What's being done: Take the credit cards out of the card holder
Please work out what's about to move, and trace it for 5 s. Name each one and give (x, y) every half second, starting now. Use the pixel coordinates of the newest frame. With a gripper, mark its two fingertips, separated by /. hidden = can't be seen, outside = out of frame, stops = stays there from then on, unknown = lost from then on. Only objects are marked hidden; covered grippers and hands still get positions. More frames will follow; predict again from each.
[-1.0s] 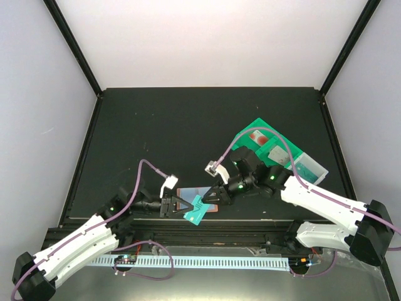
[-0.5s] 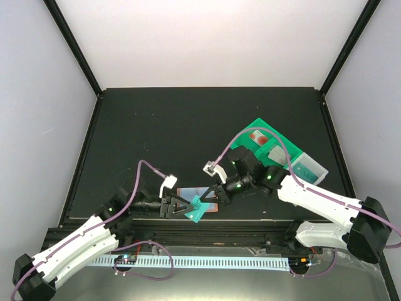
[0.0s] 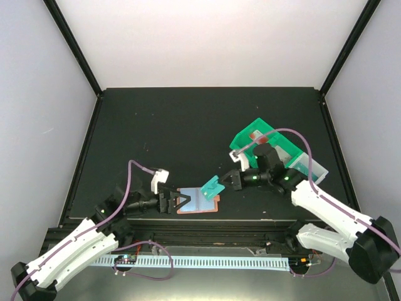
teal credit card: (212, 188) (254, 164) (291, 163) (302, 173) (303, 174) (303, 173) (303, 173) (304, 174) (304, 174) hidden (305, 174)
right gripper: (218, 180)/(219, 182) (257, 161)/(258, 164) (287, 163)/(288, 165) (304, 162)/(304, 164) (301, 164)/(301, 166) (303, 164)/(303, 167) (304, 164)/(305, 167) (307, 163)/(309, 167) (299, 161)/(302, 166) (258, 167)/(260, 172) (229, 185)/(230, 191)

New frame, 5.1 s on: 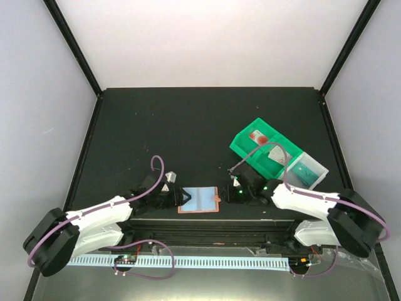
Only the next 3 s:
left gripper: (191, 196)/(191, 199) (190, 198)/(190, 201) (193, 197)/(192, 199) (187, 193)/(187, 195) (178, 182)/(180, 188) (165, 176)/(165, 184) (157, 172)/(155, 181)
right gripper: (221, 190)/(222, 196) (209, 198)/(209, 201) (208, 198)/(209, 201) (212, 193)/(213, 196) (217, 178)/(219, 185) (228, 167)/(230, 176) (235, 159)/(237, 169)

